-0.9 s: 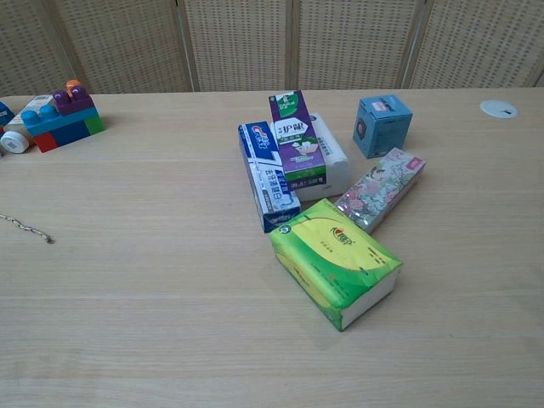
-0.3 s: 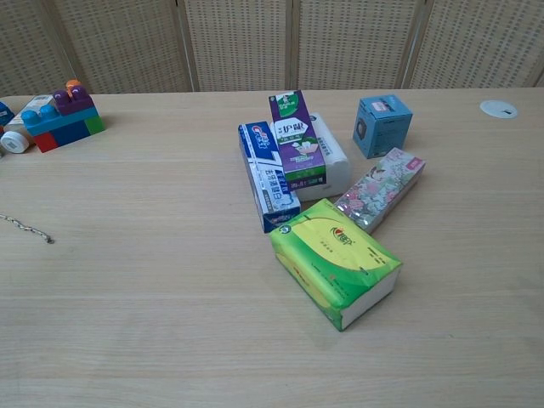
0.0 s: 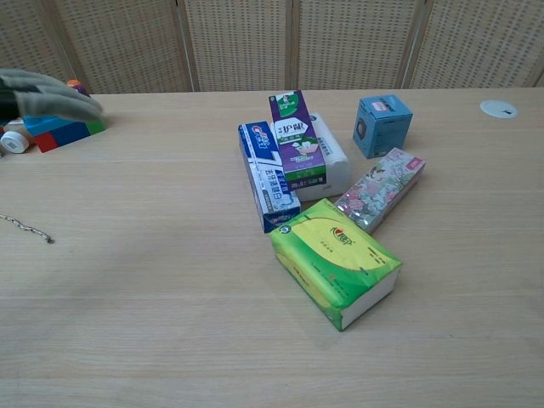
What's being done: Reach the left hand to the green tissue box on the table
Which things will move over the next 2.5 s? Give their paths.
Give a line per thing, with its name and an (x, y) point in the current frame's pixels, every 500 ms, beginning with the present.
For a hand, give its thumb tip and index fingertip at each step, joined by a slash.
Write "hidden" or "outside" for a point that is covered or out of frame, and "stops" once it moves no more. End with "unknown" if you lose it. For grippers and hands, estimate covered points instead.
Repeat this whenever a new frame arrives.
green tissue pack: (335, 263) (335, 263) (335, 263) (331, 257) (325, 218) (320, 165)
left robot hand: (0, 174)/(101, 116) (158, 260)/(276, 195) (238, 280)/(347, 229) (286, 283)/(365, 234) (316, 252)/(377, 193) (316, 202)/(377, 126)

